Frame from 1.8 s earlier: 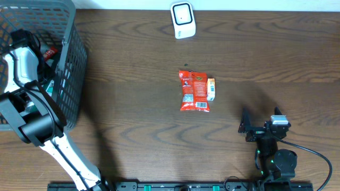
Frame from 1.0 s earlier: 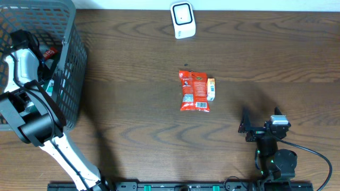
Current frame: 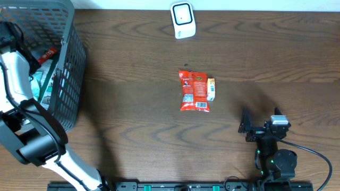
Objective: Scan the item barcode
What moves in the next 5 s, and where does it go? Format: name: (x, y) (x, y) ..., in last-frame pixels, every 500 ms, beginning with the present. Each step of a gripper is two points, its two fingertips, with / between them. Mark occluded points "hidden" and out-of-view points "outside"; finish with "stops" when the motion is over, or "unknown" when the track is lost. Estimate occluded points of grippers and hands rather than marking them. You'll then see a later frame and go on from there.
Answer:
mint green wipes packet: (35, 84) hidden hidden hidden hidden (20, 24) (85, 50) (171, 86) (172, 92) (169, 95) (167, 99)
robot's left gripper: (19, 76)/(23, 74) (19, 87)/(41, 77) (22, 93)/(42, 85) (30, 87)/(32, 86) (19, 79)/(21, 78) outside (118, 68)/(120, 68) (173, 85)/(174, 84) (172, 90)/(172, 90) (162, 93)/(171, 88) (165, 88)/(166, 88)

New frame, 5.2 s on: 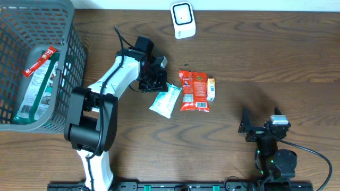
robot's left gripper: (166, 90)/(167, 90) (165, 98)/(166, 98) (155, 84)/(158, 84) (148, 99)/(150, 98) (158, 99)/(161, 99) (160, 98)/(165, 99) (79, 33)/(104, 27) outside/(15, 35) (20, 62)/(42, 55) (27, 55)/(48, 52) (39, 59)/(48, 58)

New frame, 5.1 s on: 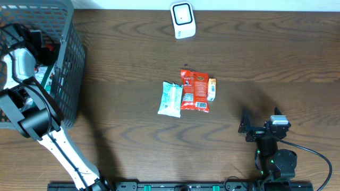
red coffee stick sachet: (40, 58) (33, 53) (23, 47) (63, 54) (137, 79) (154, 94) stops
robot's left gripper: (42, 60)/(46, 59) (39, 56)/(40, 56) (10, 35)/(11, 35) (46, 37)/(47, 36) (149, 84)/(150, 84) (147, 92)/(160, 93) (145, 93)/(157, 95) (4, 37)/(37, 23) (17, 79)/(44, 68) (43, 92)/(67, 83) (52, 88)/(53, 88)

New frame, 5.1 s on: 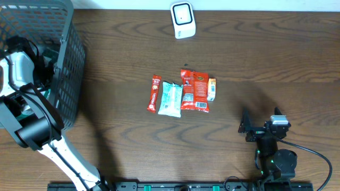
green 3M gloves package: (38, 84) (12, 47) (40, 61) (139, 77) (138, 90) (134, 91) stops
robot's left gripper: (52, 88)/(53, 88) outside/(1, 44) (54, 76)/(56, 75) (134, 83)/(136, 83) (137, 90)/(145, 89) (135, 84)/(144, 82) (125, 94)/(140, 92) (133, 88)/(136, 88) (132, 88)/(138, 87) (127, 88)/(143, 86) (126, 89)/(144, 87)
robot's right gripper: (245, 108)/(274, 108) (245, 108)/(274, 108) (245, 108)/(274, 108) (245, 108)/(274, 108) (245, 108)/(274, 108) (245, 108)/(274, 108) (245, 108)/(274, 108) (244, 109)/(273, 108) (242, 109)/(268, 108) (251, 102)/(281, 101) (245, 82)/(274, 85)

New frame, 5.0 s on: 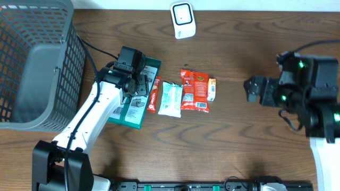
small orange and white pack: (211, 89) (211, 89) (211, 89) (219, 90) (233, 91) stops
robot's left gripper: (126, 89)/(144, 87) (126, 89)/(144, 87) (126, 89)/(144, 87) (126, 89)/(144, 87) (126, 89)/(144, 87) (126, 89)/(144, 87) (126, 89)/(144, 87) (128, 89)/(142, 87) (115, 91)/(122, 89) (111, 93)/(118, 89) (115, 93)/(123, 89)
robot's right gripper: (245, 82)/(274, 85) (221, 89)/(235, 89) (207, 91)/(220, 91) (212, 91)/(214, 91) (236, 91)/(241, 91) (235, 91)/(238, 91) (231, 91)/(240, 92) (216, 67)/(222, 67) (162, 92)/(163, 91) (165, 100)/(165, 100) (178, 99)/(178, 99)

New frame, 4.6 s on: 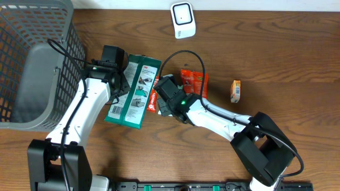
mint green wipes packet: (171, 99) (178, 97) (181, 97) stops
red coffee stick sachet: (154, 94) (154, 94) (154, 94) (154, 94) (155, 95) (158, 98) (160, 97) hidden (158, 97) (158, 99) (158, 100)
red snack bag: (195, 91) (200, 90) stops
robot's left gripper: (111, 93)/(119, 90) (115, 93)/(123, 89) (116, 92)/(124, 88) (118, 90)/(126, 86) (123, 92)/(130, 90) (122, 92)/(131, 89) (122, 92)/(132, 89) (123, 93)/(133, 89) (112, 96)/(122, 90) stops
robot's right gripper: (167, 101)/(167, 101) (181, 98)/(182, 98) (173, 92)/(175, 92) (151, 96)/(156, 94) (154, 98)/(156, 97) (157, 102)/(161, 100) (161, 100)/(161, 100) (166, 99)/(166, 99) (160, 102)/(160, 102) (164, 97)/(164, 97) (164, 102)/(164, 102)

